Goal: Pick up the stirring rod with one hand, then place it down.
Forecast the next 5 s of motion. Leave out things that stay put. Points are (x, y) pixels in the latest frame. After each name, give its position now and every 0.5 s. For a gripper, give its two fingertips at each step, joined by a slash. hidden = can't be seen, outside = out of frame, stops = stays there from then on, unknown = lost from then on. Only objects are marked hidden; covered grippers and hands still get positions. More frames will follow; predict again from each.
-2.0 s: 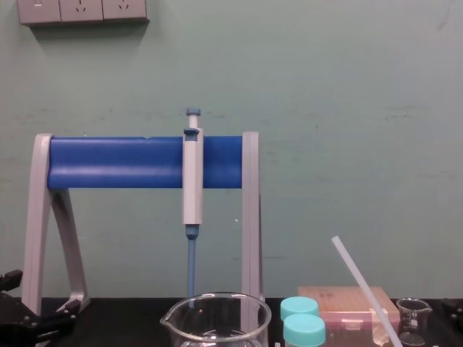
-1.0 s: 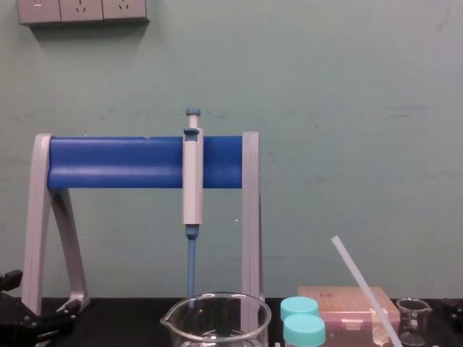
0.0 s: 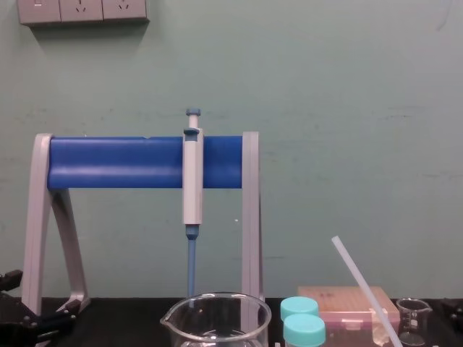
right black gripper: (444, 307)/(462, 283) (442, 295)/(462, 269) (437, 280)/(462, 249) (415, 261)/(455, 219) (375, 271)/(422, 221) (359, 271)/(402, 230) (344, 272)/(383, 238) (340, 278)/(377, 246) (338, 280)/(374, 249) (337, 281)/(371, 252) (342, 276)/(366, 255)

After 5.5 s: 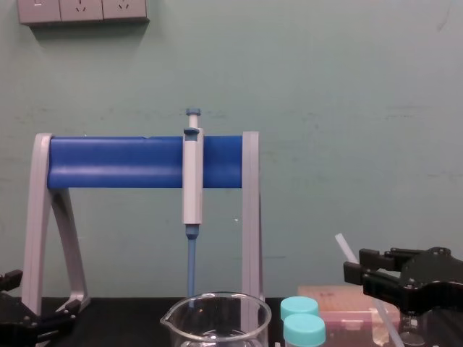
white stirring rod: (388, 323) (391, 322) (393, 316) (397, 291) (402, 256) (408, 220) (409, 215) stops
right black gripper: (347, 272)/(362, 258) (353, 270)/(361, 261) (357, 262)/(363, 256) (366, 235)/(373, 229) (378, 198)/(386, 191) (390, 160)/(400, 153) (393, 154)/(403, 147) stops

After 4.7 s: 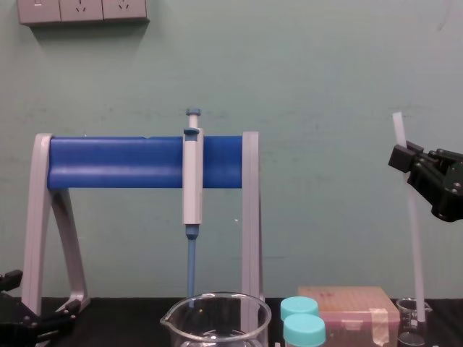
white stirring rod: (410, 217) (410, 217) (410, 217) (408, 219) (403, 225) (400, 232) (401, 242) (400, 252) (401, 270) (399, 291) (398, 310)
right black gripper: (393, 156)/(404, 149) (393, 156)/(404, 149) (393, 156)/(404, 149) (390, 158)/(401, 151) (385, 162)/(395, 154) (380, 168)/(391, 160) (381, 179)/(391, 171) (379, 188)/(390, 180) (380, 206)/(389, 199) (376, 229)/(385, 222) (373, 249)/(382, 242)

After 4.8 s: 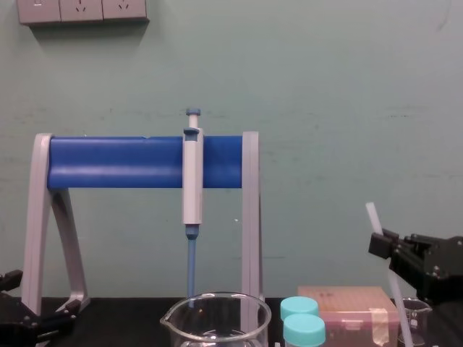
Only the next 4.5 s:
white stirring rod: (398, 304) (399, 317) (399, 316) (392, 318) (386, 325) stops
right black gripper: (373, 243)/(383, 236) (373, 257)/(381, 251) (373, 256)/(382, 249) (362, 259)/(381, 245) (354, 265)/(387, 240) (353, 266)/(390, 239) (356, 238)/(396, 205) (381, 257)/(422, 229) (406, 276)/(448, 253) (421, 287)/(462, 267)

